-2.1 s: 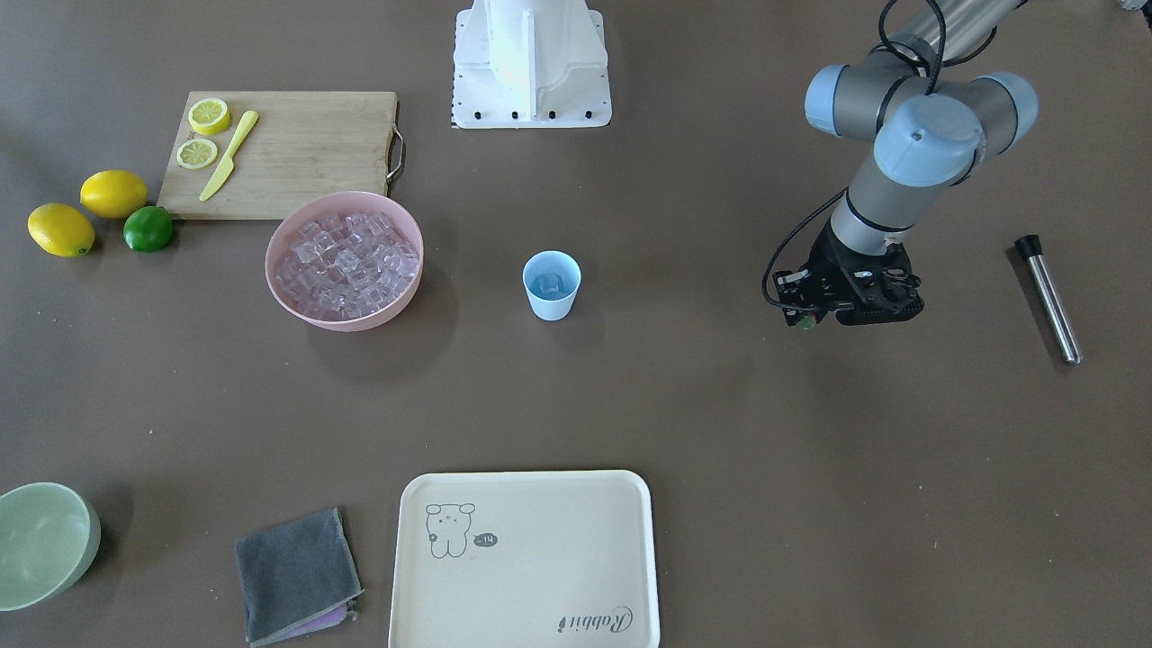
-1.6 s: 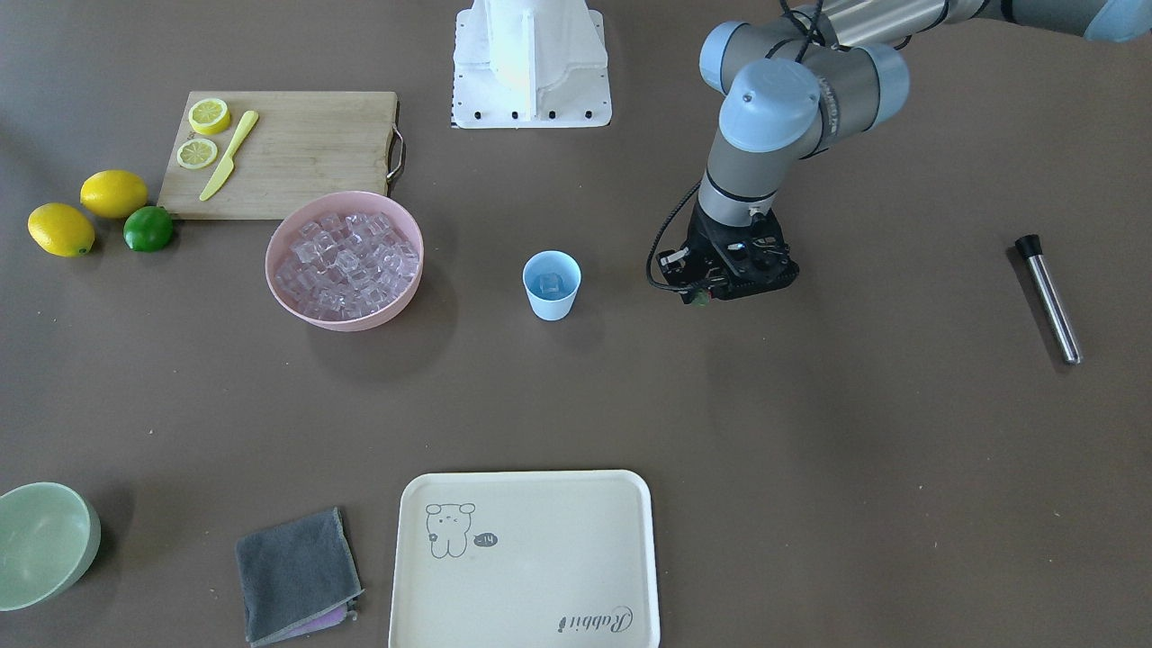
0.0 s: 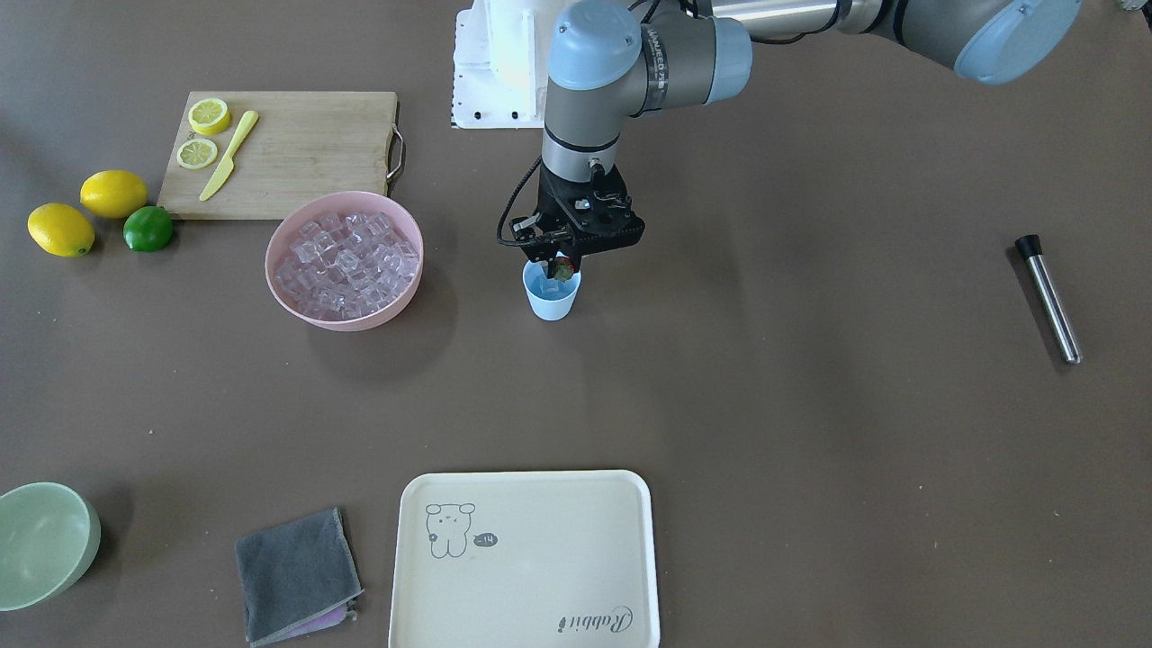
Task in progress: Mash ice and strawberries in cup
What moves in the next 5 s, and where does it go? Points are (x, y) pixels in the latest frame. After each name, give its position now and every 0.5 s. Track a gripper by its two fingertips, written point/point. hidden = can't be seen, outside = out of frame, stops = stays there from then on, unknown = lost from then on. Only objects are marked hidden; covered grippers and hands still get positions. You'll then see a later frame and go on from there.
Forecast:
robot's left gripper: (572, 269)/(550, 274) (575, 257)/(534, 265) (656, 254)/(595, 266) (838, 287)/(773, 295) (1033, 311)/(965, 309) (1127, 311)/(1066, 311) (1132, 300)/(1078, 309) (1122, 293)/(1071, 305) (1101, 303)/(1048, 311) (1092, 303)/(1039, 309) (1065, 304)/(1015, 307)

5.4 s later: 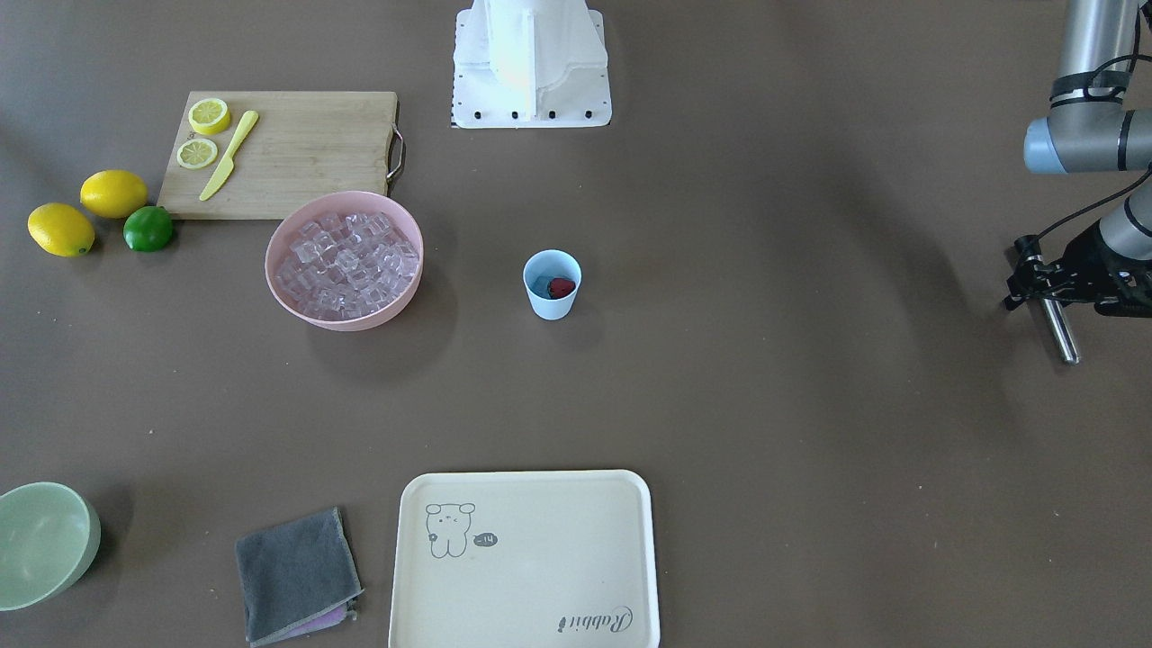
steel muddler with black tip: (1048, 299) (1048, 300) (1048, 302) (1038, 303) (1026, 304) (956, 294) (827, 269) (711, 240) (594, 210) (571, 229) (573, 259)
robot's left gripper: (1049, 307)/(1007, 304) (1058, 308)/(1016, 300) (1050, 310)/(1033, 309) (1047, 323)/(1029, 321) (1026, 326)/(1005, 321) (978, 314)/(957, 306) (794, 282)/(775, 268) (605, 211)/(584, 194) (573, 219)/(552, 203) (578, 255)/(558, 240) (576, 278)/(557, 264)

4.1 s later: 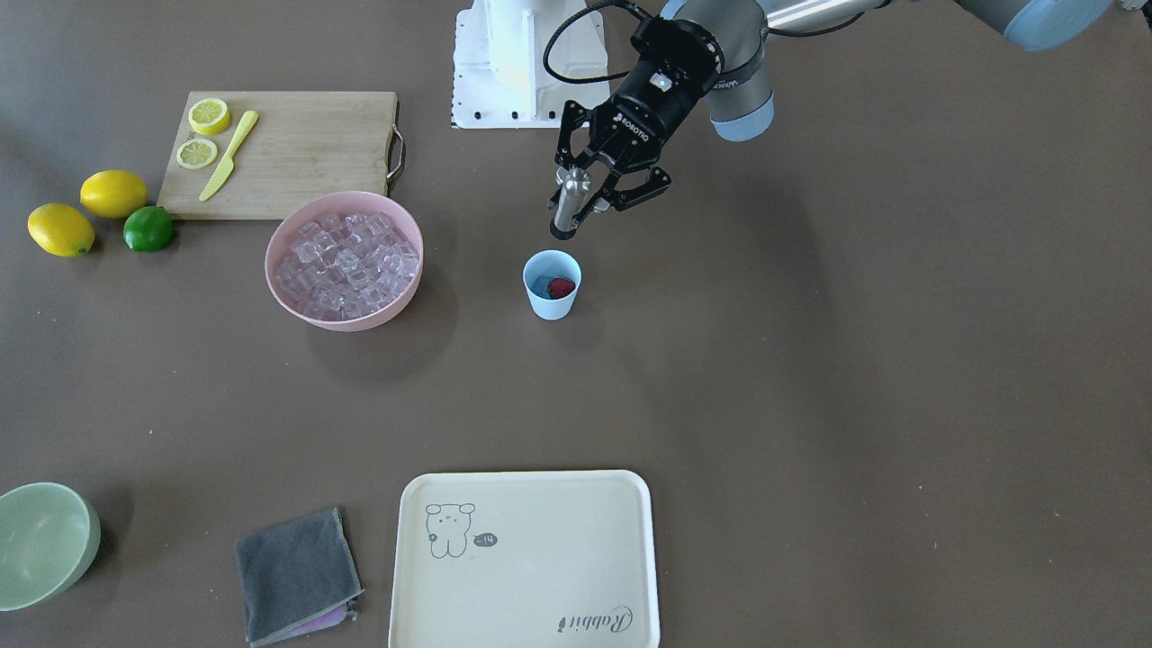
steel muddler with black tip: (569, 203) (572, 236) (570, 258) (556, 254) (551, 253) (551, 254) (555, 255) (553, 243) (568, 228) (622, 231) (725, 242)
robot's left gripper: (572, 226)/(552, 211) (577, 261)/(557, 246) (574, 279)/(555, 265) (553, 263)/(535, 248) (558, 275)/(540, 261) (552, 262)/(534, 247) (556, 261)/(538, 247) (558, 270)/(541, 256) (564, 251)/(546, 235) (619, 254)/(602, 238) (713, 264)/(697, 257)

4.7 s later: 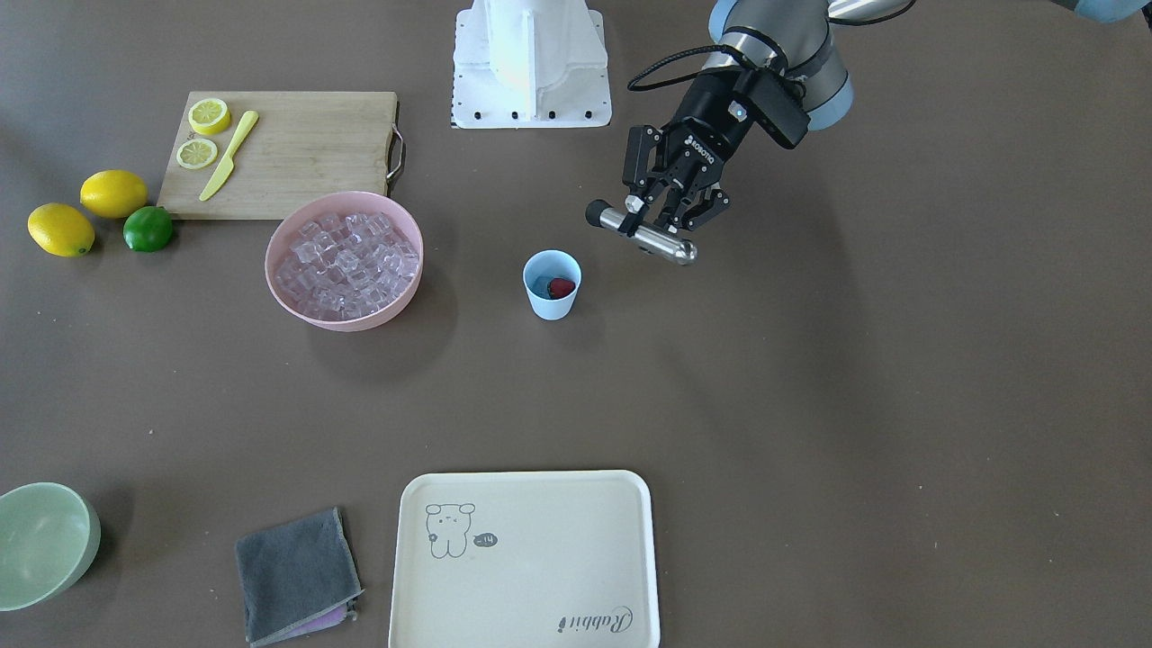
steel muddler with black tip: (641, 232) (771, 248) (901, 263) (1030, 279) (1044, 275) (1043, 269) (1040, 267) stops
robot's left gripper: (643, 253)/(626, 239) (754, 269)/(738, 264) (908, 280)/(894, 279) (1036, 294)/(1021, 294) (1073, 276)/(1058, 276) (1050, 277)/(1035, 275) (1050, 271)/(1026, 268) (1072, 264)/(1022, 257) (1082, 257)/(1033, 248) outside/(1109, 225) outside

